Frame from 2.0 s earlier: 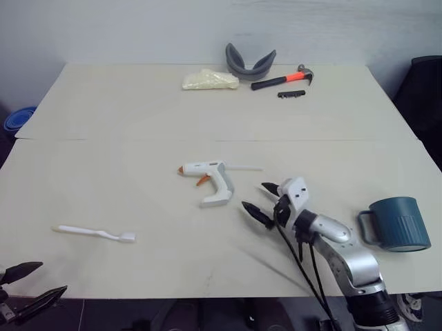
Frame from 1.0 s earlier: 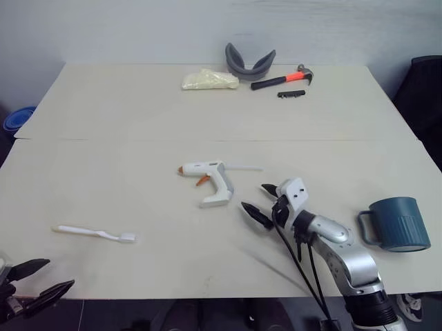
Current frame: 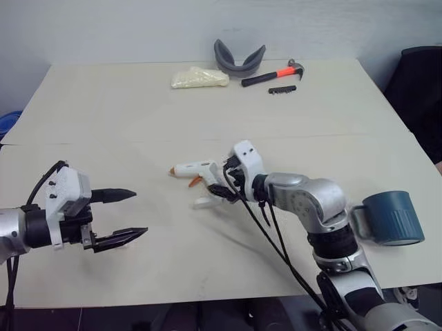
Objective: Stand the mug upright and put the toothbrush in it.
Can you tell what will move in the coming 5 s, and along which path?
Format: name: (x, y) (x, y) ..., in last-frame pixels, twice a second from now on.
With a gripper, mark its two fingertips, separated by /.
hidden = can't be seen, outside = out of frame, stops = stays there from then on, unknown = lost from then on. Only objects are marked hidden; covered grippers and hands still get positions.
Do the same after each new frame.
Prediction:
white hot glue gun: (204, 181) (204, 182) (207, 185) (305, 138) (404, 146) (441, 181) (441, 206) (441, 207) (441, 211) (441, 217) hidden
teal mug: (390, 219) (390, 219) (390, 219) (403, 224) (403, 225) (404, 225) (401, 223) (397, 221) (401, 225) (408, 232) (409, 231)
white toothbrush: (88, 240) (88, 240) (88, 240) (98, 233) (99, 232) (101, 230) (100, 231) (97, 234) (99, 232) (106, 227) (106, 226)
left gripper: (137, 194)/(148, 228) (138, 193)/(152, 226) (143, 181)/(157, 215) (205, 170)/(209, 210) (235, 178)/(233, 217) (236, 182)/(233, 221) (227, 177)/(224, 217) (206, 180)/(204, 219) (180, 186)/(176, 226) (187, 186)/(181, 229) (223, 184)/(214, 224)
right gripper: (225, 170)/(207, 187) (217, 172)/(199, 189) (210, 177)/(202, 185) (308, 125)/(299, 139) (384, 124)/(375, 138) outside outside (434, 132)/(394, 148) (371, 143)/(347, 169) (344, 175)/(327, 199) (378, 204)/(354, 215)

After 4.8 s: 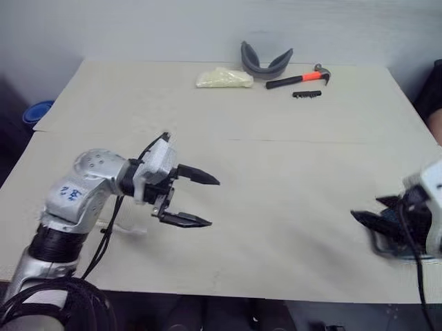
teal mug: (411, 233) (405, 229) (405, 228) (405, 227) (377, 212) (290, 170) (244, 150) (245, 152) (246, 154) (242, 154) (242, 154)
white toothbrush: (107, 226) (105, 227) (105, 227) (105, 227) (101, 231) (96, 234) (96, 234) (96, 234) (97, 234) (93, 237) (91, 246)
left gripper: (220, 183)/(212, 224) (227, 185)/(217, 224) (226, 185)/(217, 223) (224, 183)/(216, 222) (218, 179)/(213, 217) (197, 172)/(200, 209) (161, 183)/(164, 220) (120, 208)/(115, 247) (79, 232)/(67, 273) (93, 230)/(81, 265) (90, 243)/(88, 249)
right gripper: (375, 199)/(350, 211) (381, 211)/(360, 221) (378, 222)/(365, 229) (371, 224)/(364, 229) (348, 204)/(343, 208) (270, 165)/(265, 168) (234, 151)/(229, 162) (244, 158)/(240, 182) (255, 165)/(251, 202) (255, 180)/(256, 222) (259, 185)/(260, 229)

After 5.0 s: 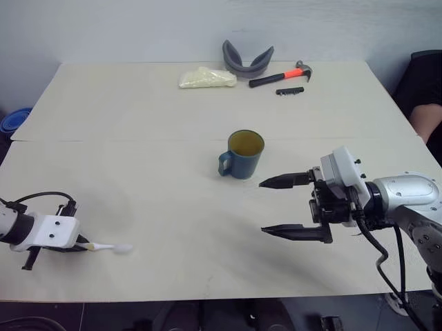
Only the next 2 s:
teal mug: (242, 154) (248, 154) (252, 154) (253, 154) (249, 153)
white toothbrush: (91, 246) (148, 157) (231, 105) (271, 124) (266, 145)
left gripper: (90, 243)/(88, 249) (147, 165)/(147, 170) (228, 117)/(231, 121) (260, 108)/(271, 119) (234, 112)/(249, 132)
right gripper: (259, 185)/(260, 229) (284, 159)/(278, 198) (302, 145)/(289, 180) (312, 141)/(294, 173) (316, 139)/(296, 169)

